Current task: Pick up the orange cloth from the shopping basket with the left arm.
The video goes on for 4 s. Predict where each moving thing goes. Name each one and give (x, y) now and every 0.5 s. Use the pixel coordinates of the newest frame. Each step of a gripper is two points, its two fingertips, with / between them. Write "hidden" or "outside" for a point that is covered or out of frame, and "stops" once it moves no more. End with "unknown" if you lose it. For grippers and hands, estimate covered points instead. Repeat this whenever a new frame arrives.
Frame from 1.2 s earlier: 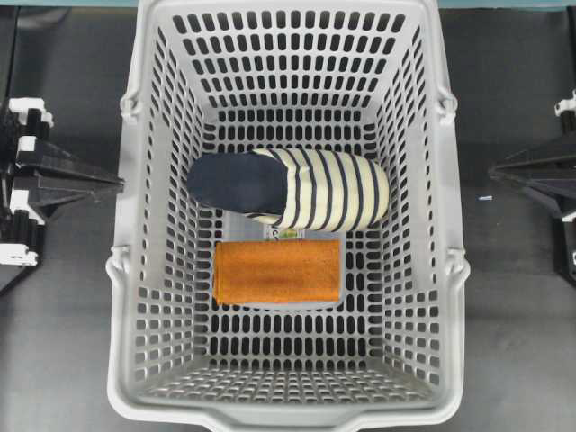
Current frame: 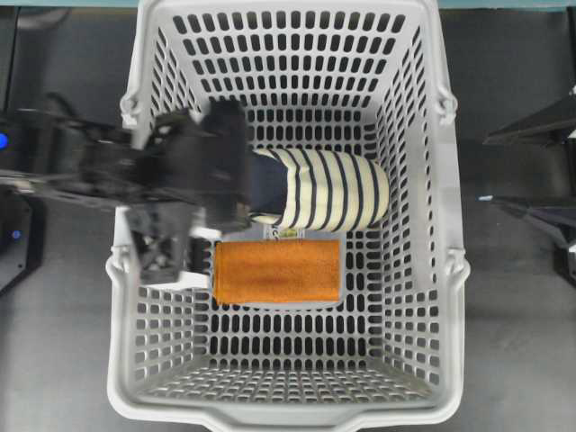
orange cloth: (276, 272) (276, 272) (276, 272) (276, 276) (282, 265) (279, 243) (274, 231) stops
robot's left gripper: (261, 213)/(260, 223) (298, 215)/(294, 287) (300, 238)/(294, 304) (294, 251)/(291, 297) (300, 255)/(299, 272) (317, 218)/(315, 240) (299, 209)/(297, 232) (298, 209)/(295, 231) unknown
robot's right gripper: (513, 205)/(506, 125) (523, 203)/(516, 121) (529, 202)/(521, 119) stops

